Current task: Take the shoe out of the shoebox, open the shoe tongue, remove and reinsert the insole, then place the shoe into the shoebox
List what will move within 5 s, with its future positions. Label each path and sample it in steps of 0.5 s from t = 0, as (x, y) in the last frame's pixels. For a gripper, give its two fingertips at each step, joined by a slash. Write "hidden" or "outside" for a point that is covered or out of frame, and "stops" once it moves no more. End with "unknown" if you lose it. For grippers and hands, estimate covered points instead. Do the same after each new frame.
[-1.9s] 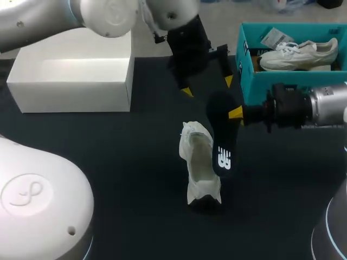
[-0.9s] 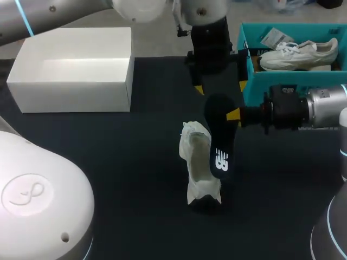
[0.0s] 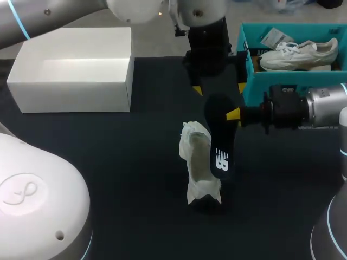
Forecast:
black insole: (221, 135) (228, 132) (234, 121) (239, 112) (236, 110) (230, 113) (228, 115) (228, 116) (227, 117) (223, 120) (219, 124)
robot's left gripper: (239, 90)/(205, 92) (238, 81)/(206, 89) (223, 80)/(197, 94) (221, 73)/(206, 96) (215, 76)/(211, 99) (217, 86)/(215, 97) (220, 94)/(218, 101) (221, 97)/(220, 99) (219, 99)/(219, 101) (213, 106)/(213, 108) (209, 111)/(208, 113)
robot's right gripper: (227, 118)/(227, 119) (233, 116)/(233, 117) (243, 106)/(243, 107) (247, 97)/(247, 98) (244, 94)/(244, 96) (236, 96)/(236, 98) (233, 97)/(233, 99) (234, 98)/(234, 99) (256, 93)/(257, 108) (261, 96)/(268, 114) (292, 112)/(304, 129)

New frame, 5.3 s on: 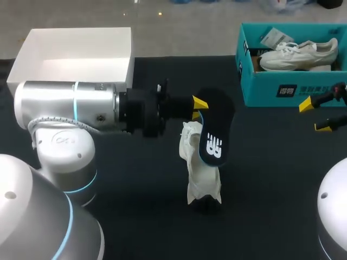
black insole: (216, 126) (220, 134) (224, 170) (213, 190) (198, 189) (188, 184) (191, 175) (193, 170) (194, 172) (195, 175) (196, 177)
robot's left gripper: (207, 107)/(207, 109) (212, 115)/(212, 117) (220, 155)/(220, 158) (210, 179)/(209, 181) (184, 176)/(184, 178) (178, 175)/(178, 177) (187, 159)/(187, 161) (186, 160)/(186, 162) (188, 168)/(188, 170) (183, 169)/(183, 171) (192, 164)/(192, 166)

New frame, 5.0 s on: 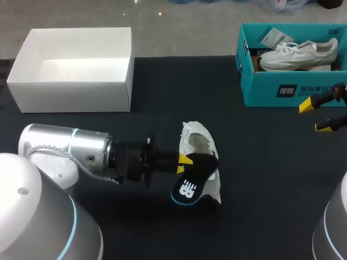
black insole: (196, 177) (200, 177) (203, 178) (203, 179) (204, 180) (203, 181) (202, 181) (202, 179) (202, 175) (203, 170) (201, 162)
robot's left gripper: (192, 164)/(192, 166) (202, 166)/(201, 168) (196, 167)/(196, 168) (198, 167)/(198, 169) (196, 172)/(196, 173) (190, 170)/(190, 171) (194, 164)/(192, 172) (198, 171)/(196, 178) (196, 170)/(196, 172) (203, 163)/(201, 176) (197, 170)/(196, 172)

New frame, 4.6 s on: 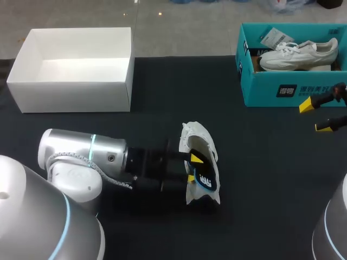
black insole: (203, 170) (200, 161) (200, 157) (200, 156) (201, 156) (201, 157) (202, 157) stops
robot's left gripper: (202, 163)/(201, 177) (195, 169)/(195, 170) (200, 160)/(199, 172) (198, 169)/(197, 171) (202, 162)/(201, 170) (201, 171)/(201, 172) (205, 164)/(204, 170) (198, 171)/(198, 172) (204, 177)/(204, 177) (202, 159)/(197, 175) (184, 159)/(184, 159)

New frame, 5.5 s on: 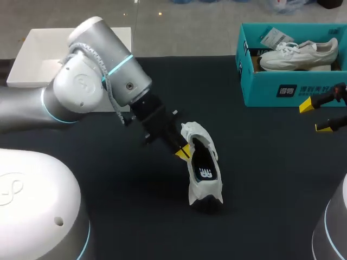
robot's left gripper: (189, 157)/(189, 158) (194, 167)/(194, 167) (202, 172)/(201, 172) (203, 183)/(203, 183) (211, 189)/(211, 189) (205, 186)/(205, 186) (205, 183)/(205, 183) (202, 187)/(202, 187) (207, 186)/(207, 186) (210, 192)/(209, 192) (207, 177)/(206, 177)

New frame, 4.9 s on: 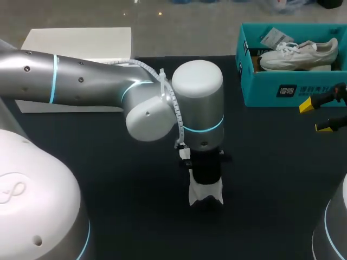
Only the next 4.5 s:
robot's left gripper: (208, 180)/(207, 180) (204, 179)/(203, 179) (203, 168)/(202, 168) (206, 161)/(197, 162) (214, 157)/(186, 162) (208, 138)/(180, 145) (201, 140)/(191, 143) (198, 154)/(198, 155) (197, 148)/(197, 149) (198, 152)/(198, 153)

